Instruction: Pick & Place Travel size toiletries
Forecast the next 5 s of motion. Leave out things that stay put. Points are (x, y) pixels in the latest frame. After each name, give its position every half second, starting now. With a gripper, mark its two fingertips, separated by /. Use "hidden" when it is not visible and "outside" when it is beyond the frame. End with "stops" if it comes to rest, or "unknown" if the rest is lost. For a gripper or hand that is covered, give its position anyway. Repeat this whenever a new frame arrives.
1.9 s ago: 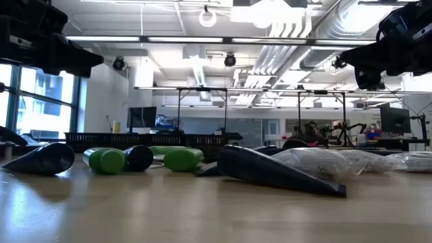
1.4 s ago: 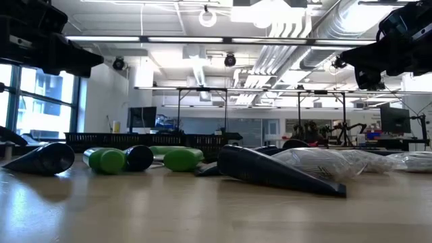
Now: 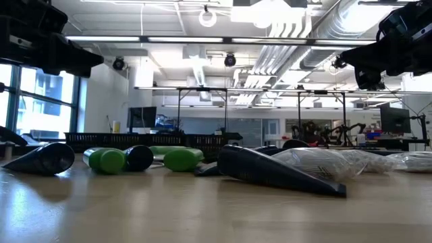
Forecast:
robot's right gripper: (342, 58)/(341, 59) (342, 58)/(341, 59) (342, 58)/(341, 59) (342, 58)/(341, 59) (342, 58)/(341, 58) (342, 58)/(341, 58) (342, 58)/(342, 59) (343, 58)/(342, 59) (343, 58)/(342, 59) (336, 52)/(336, 52) (330, 48)/(330, 48)

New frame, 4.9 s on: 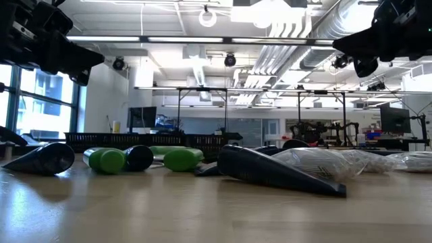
robot's right gripper: (333, 46)/(333, 46) (324, 59)/(324, 59) (336, 77)/(336, 77) (330, 110)/(330, 110) (324, 108)/(332, 116) (323, 105)/(336, 120) (334, 136)/(348, 144) (345, 143)/(356, 152) (370, 143)/(383, 156) (348, 135)/(363, 151) (346, 132)/(358, 148)

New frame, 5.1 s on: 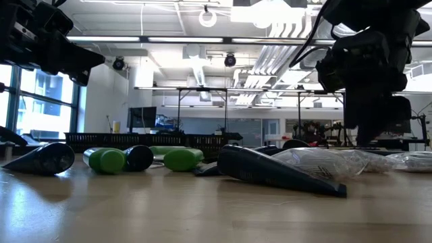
clear bag of cotton pads and swabs: (362, 161) (362, 161) (362, 161) (362, 161) (350, 161) (332, 160) (323, 159) stops
robot's right gripper: (347, 133)/(358, 147) (348, 137)/(353, 144) (354, 138)/(356, 141) (360, 149)/(360, 149) (351, 164)/(351, 164) (323, 157)/(323, 157) (315, 155)/(315, 155) (304, 143)/(304, 143) (323, 124)/(323, 124) (358, 135)/(358, 135) (354, 142)/(362, 143)

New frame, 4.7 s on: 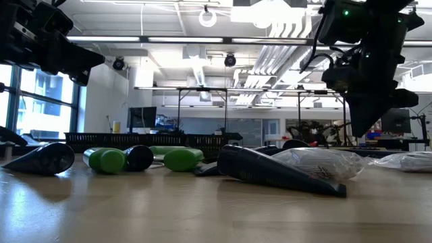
robot's right gripper: (358, 139)/(359, 139) (350, 142)/(365, 143) (342, 142)/(361, 146) (330, 153)/(347, 159) (320, 153)/(337, 163) (313, 150)/(329, 159) (315, 152)/(331, 160) (308, 148)/(322, 157) (313, 155)/(326, 165) (317, 158)/(325, 164) (323, 162)/(323, 162)

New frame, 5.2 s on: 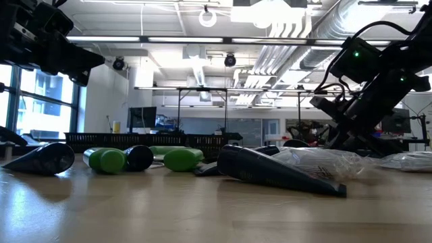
clear bag of cotton pads and swabs: (321, 158) (299, 141) (279, 125) (271, 109) (268, 96) (270, 89) (256, 75) (235, 69) (216, 72) (216, 74) (214, 75)
robot's left gripper: (102, 67)/(102, 67) (103, 62)/(103, 62) (104, 60)/(104, 60) (112, 67)/(111, 62) (114, 72)/(111, 58) (122, 65)/(118, 52) (137, 79)/(136, 68) (163, 63)/(163, 54) (188, 65)/(183, 54) (200, 72)/(196, 61) (212, 75)/(208, 63)
robot's right gripper: (322, 162)/(322, 162) (307, 137)/(307, 137) (293, 98)/(293, 98) (289, 82)/(289, 82) (289, 76)/(289, 77) (289, 65)/(289, 65) (281, 48)/(281, 48) (252, 48)/(252, 48) (238, 42)/(238, 42) (239, 45)/(239, 45) (239, 48)/(239, 48)

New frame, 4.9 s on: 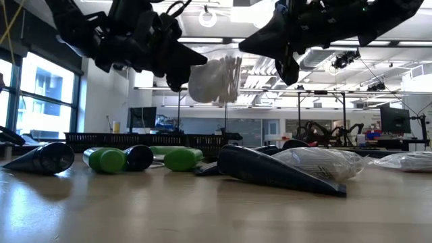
clear bag of cotton pads and swabs: (214, 75) (215, 76) (215, 77) (216, 77) (213, 79) (205, 82) (190, 85) (149, 86) (116, 95) (106, 111) (99, 127)
robot's left gripper: (212, 75)/(208, 63) (213, 71)/(210, 58) (212, 67)/(211, 63) (211, 66)/(211, 66) (211, 66)/(211, 66) (212, 72)/(212, 72) (182, 75)/(182, 75) (141, 72)/(141, 72) (118, 82)/(118, 82) (108, 101)/(108, 101) (105, 100)/(108, 101)
robot's right gripper: (239, 47)/(239, 47) (239, 48)/(239, 48) (239, 48)/(239, 48) (239, 48)/(239, 48) (240, 27)/(240, 40) (242, 14)/(242, 32) (242, 30)/(244, 45) (243, 41)/(245, 54) (242, 37)/(245, 52) stops

